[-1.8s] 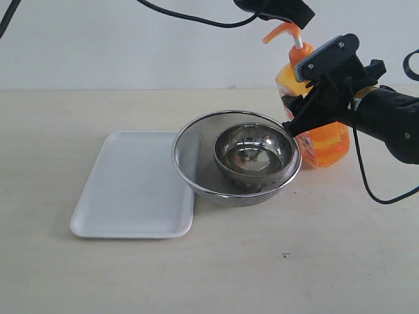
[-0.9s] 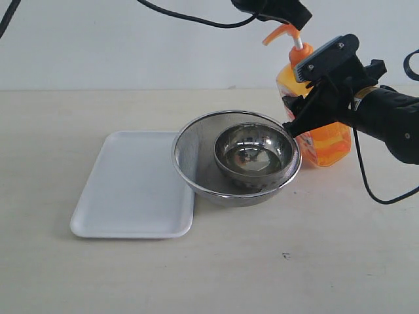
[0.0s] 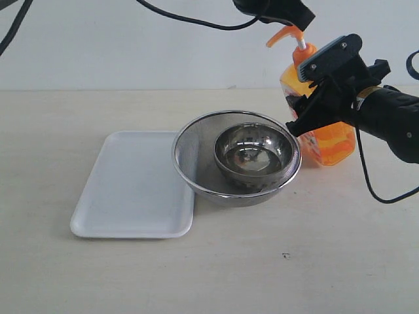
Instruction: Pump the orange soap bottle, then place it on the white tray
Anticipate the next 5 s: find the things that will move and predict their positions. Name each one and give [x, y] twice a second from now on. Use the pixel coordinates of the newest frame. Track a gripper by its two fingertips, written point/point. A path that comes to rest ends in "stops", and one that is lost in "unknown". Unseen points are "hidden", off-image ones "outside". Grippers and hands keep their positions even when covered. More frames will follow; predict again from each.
left gripper: [305, 29]/[313, 18] [305, 29]/[313, 19] [304, 31]/[312, 20] [304, 32]/[312, 22] [303, 33]/[312, 23] [303, 34]/[312, 25] [303, 37]/[312, 27] [302, 40]/[310, 30] [292, 52]/[301, 43] [290, 33]/[300, 23] [291, 13]/[299, 9]

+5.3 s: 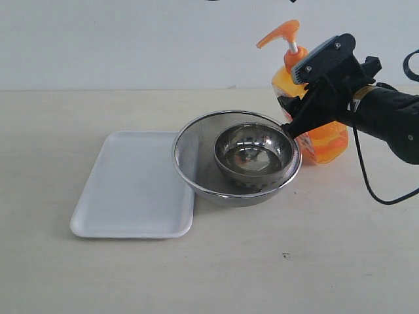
left gripper: [292, 1]/[298, 0] [292, 22]/[302, 11] [293, 31]/[302, 22] [295, 32]/[305, 22] [301, 31]/[310, 20] [301, 31]/[310, 20] [304, 30]/[313, 19] [307, 30]/[316, 19] [306, 31]/[316, 19] [303, 32]/[312, 21] [300, 34]/[309, 23]

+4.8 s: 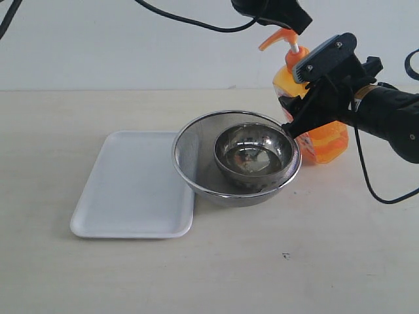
left gripper: [301, 33]/[310, 22] [299, 35]/[308, 24] [299, 36]/[308, 25] [298, 36]/[308, 26] [298, 37]/[307, 26] [297, 38]/[307, 27] [297, 38]/[306, 27] outside outside [287, 34]/[297, 24] [291, 30]/[300, 20]

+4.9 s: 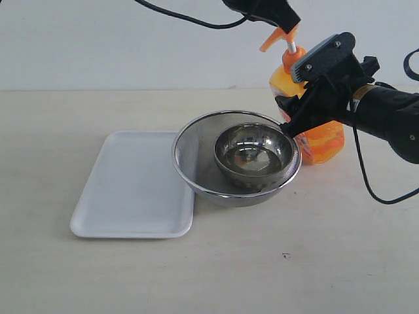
left gripper: [289, 31]/[299, 21] [299, 27]/[308, 15] [299, 29]/[308, 17] [299, 30]/[308, 19] [297, 32]/[306, 21] [296, 34]/[306, 23] stops

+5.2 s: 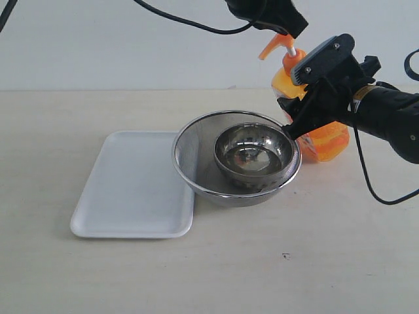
orange soap pump bottle: [307, 105] [307, 105] [305, 104] [304, 104] [304, 104] [303, 103] [305, 97] [312, 83] [316, 61] [306, 41] [267, 30]
right gripper: [287, 132]/[280, 101] [287, 132]/[280, 100] [284, 130]/[278, 99] [284, 130]/[278, 99] [284, 130]/[278, 99] [283, 129]/[277, 98] [284, 123]/[279, 91] [290, 109]/[285, 75] [290, 88]/[286, 51] [279, 63]/[274, 25] [241, 52]/[232, 13]

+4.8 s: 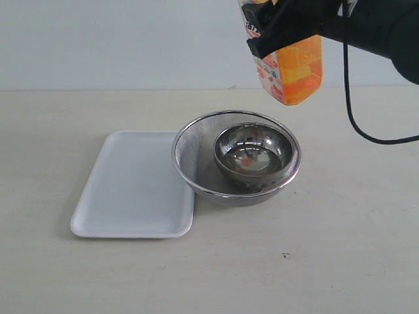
orange soap pump bottle: [279, 27] [244, 35] [205, 40] [183, 40] [164, 41] [139, 52] [127, 76] [115, 100] [111, 113] [117, 115] [123, 121]
right gripper: [252, 48]/[245, 10] [217, 59]/[208, 19] [179, 63]/[167, 21] [160, 52]/[145, 10] [148, 52]/[123, 9] [128, 63]/[96, 23] [118, 88]/[88, 54] [108, 114]/[80, 85] [104, 127]/[78, 102] [107, 128]/[83, 103] [106, 121]/[77, 97]

